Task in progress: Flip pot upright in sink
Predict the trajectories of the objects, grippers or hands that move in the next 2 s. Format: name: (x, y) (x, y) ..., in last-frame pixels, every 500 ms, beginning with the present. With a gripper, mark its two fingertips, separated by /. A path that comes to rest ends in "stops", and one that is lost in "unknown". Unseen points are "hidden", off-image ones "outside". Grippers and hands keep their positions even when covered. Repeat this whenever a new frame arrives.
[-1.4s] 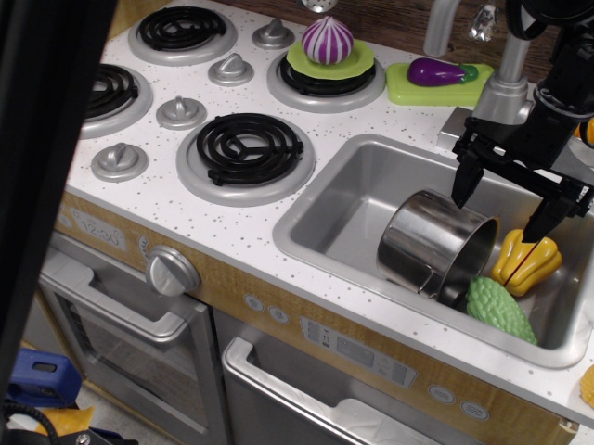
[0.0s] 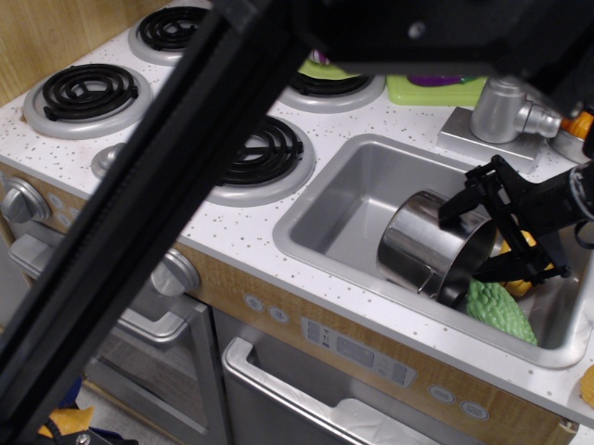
stainless steel pot: (437, 248) (427, 248) (414, 234) (416, 231) (404, 235)
black robot gripper: (441, 218)/(474, 275) (408, 205)/(444, 253) (369, 201)/(395, 223) (352, 219)/(373, 225) (338, 222)/(366, 229)

